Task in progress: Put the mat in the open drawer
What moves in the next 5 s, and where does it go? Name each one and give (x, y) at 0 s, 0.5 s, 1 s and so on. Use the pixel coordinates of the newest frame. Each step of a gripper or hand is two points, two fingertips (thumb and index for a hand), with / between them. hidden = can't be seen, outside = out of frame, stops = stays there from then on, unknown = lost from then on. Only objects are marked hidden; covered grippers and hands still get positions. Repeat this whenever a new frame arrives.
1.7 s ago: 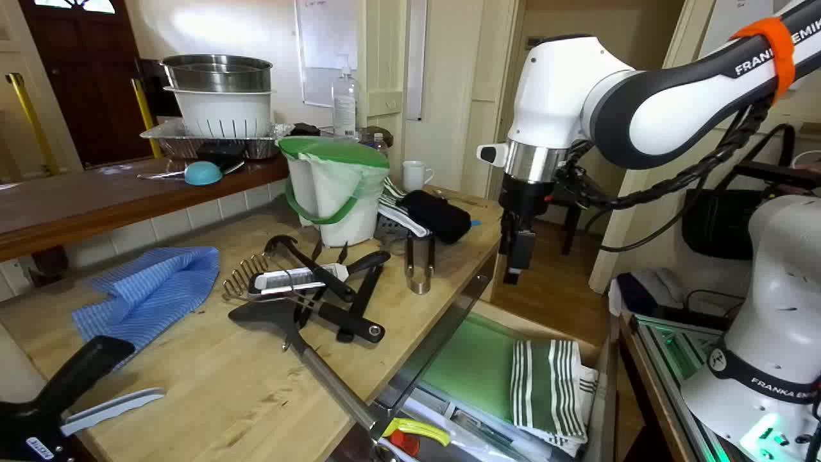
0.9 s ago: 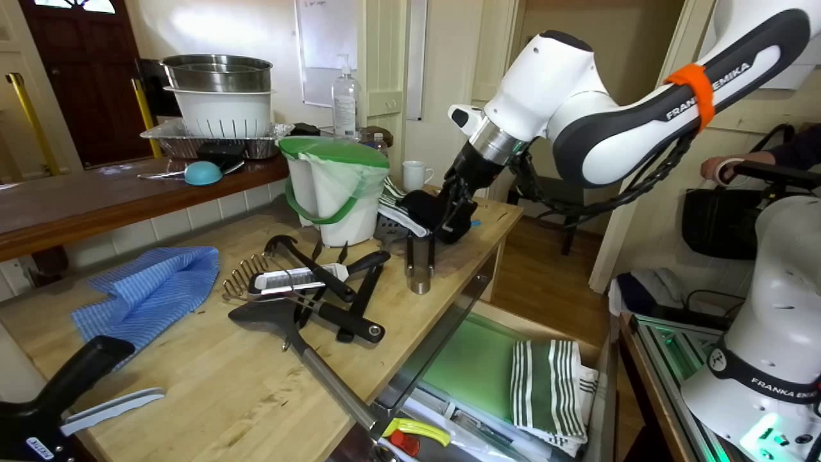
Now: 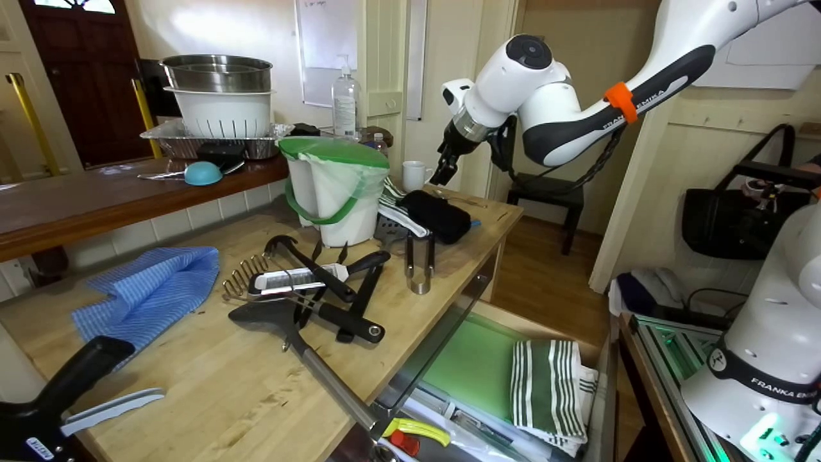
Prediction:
gripper: (440, 152)/(434, 181) (461, 161)/(452, 190) (477, 197)/(470, 225) (478, 214)/(470, 240) (469, 217)/(462, 242) (450, 213)/(446, 238) (444, 200)/(441, 227) (448, 196)/(445, 224) (452, 207)/(451, 235) stops

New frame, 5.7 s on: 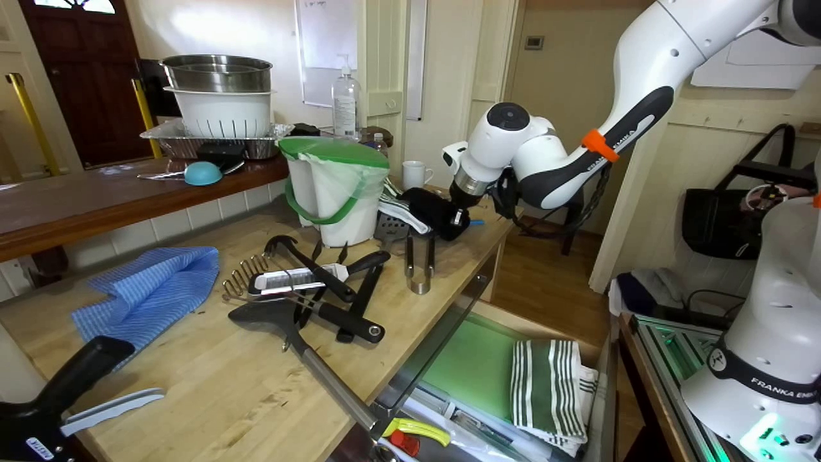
black and grey quilted pot holder mat: (434, 210) (432, 211) (430, 212) (439, 154) (466, 90) (507, 111) (547, 145) (585, 196) (606, 228) (612, 245) (626, 267)
human hand: (756, 193)/(748, 204) (777, 156)/(769, 167) (798, 119)/(790, 131) (808, 74)/(802, 86) outside outside outside outside outside outside (799, 142)/(792, 154)
gripper: (448, 222)/(448, 222) (441, 222)/(441, 222) (435, 219)/(435, 220) (444, 109)/(444, 110) (478, 48)/(478, 48) (517, 56)/(517, 56) (569, 109)/(569, 109) (605, 159)/(605, 159) (599, 198)/(599, 198) (603, 200)/(603, 200) (625, 231)/(624, 231)

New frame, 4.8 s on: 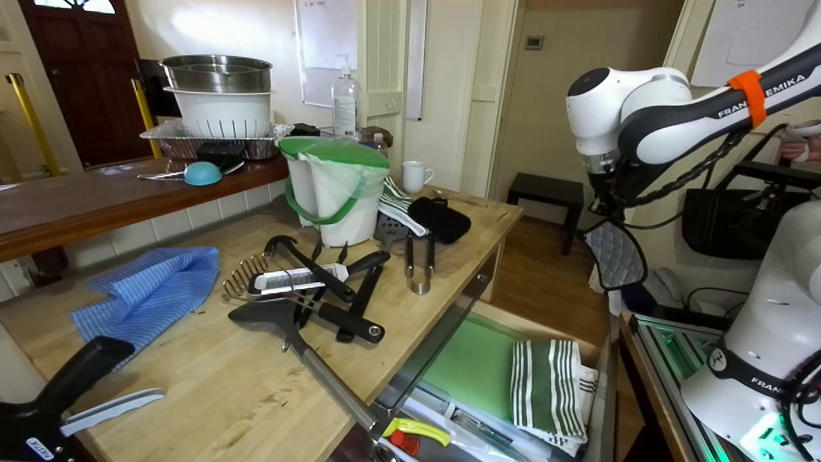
black and grey quilted pot holder mat: (616, 255) (608, 270) (591, 286) (588, 306) (588, 326) (588, 342) (586, 343) (577, 348) (561, 354) (544, 361) (537, 366)
human hand: (792, 141)/(784, 151) (802, 151)/(796, 161) outside outside outside outside (782, 189)/(775, 195) (769, 189)/(762, 198) outside outside outside
gripper: (619, 219)/(619, 219) (611, 235)/(611, 235) (593, 254)/(593, 254) (595, 283)/(595, 284) (597, 310)/(597, 310) (589, 317)/(589, 317) (589, 316)/(589, 317) (573, 325)/(573, 325) (540, 335)/(540, 335) (541, 340)/(536, 345) (546, 328)/(526, 346)

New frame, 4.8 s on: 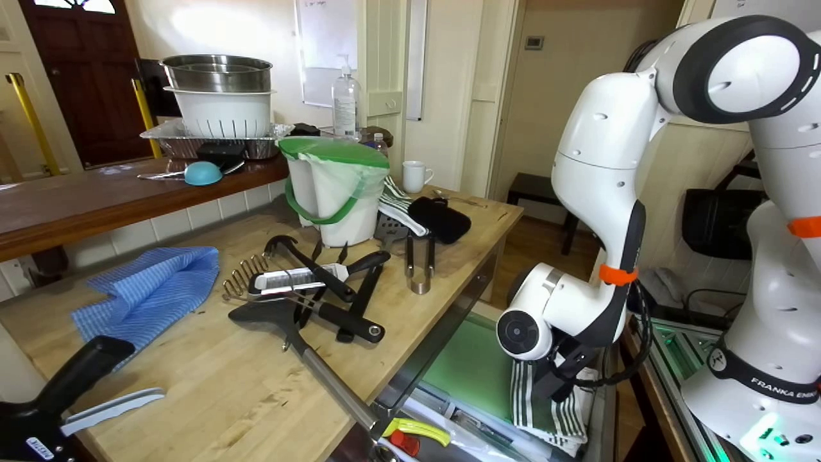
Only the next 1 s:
gripper: (546, 334)/(532, 347) (549, 316)/(523, 338) (564, 294)/(547, 325)

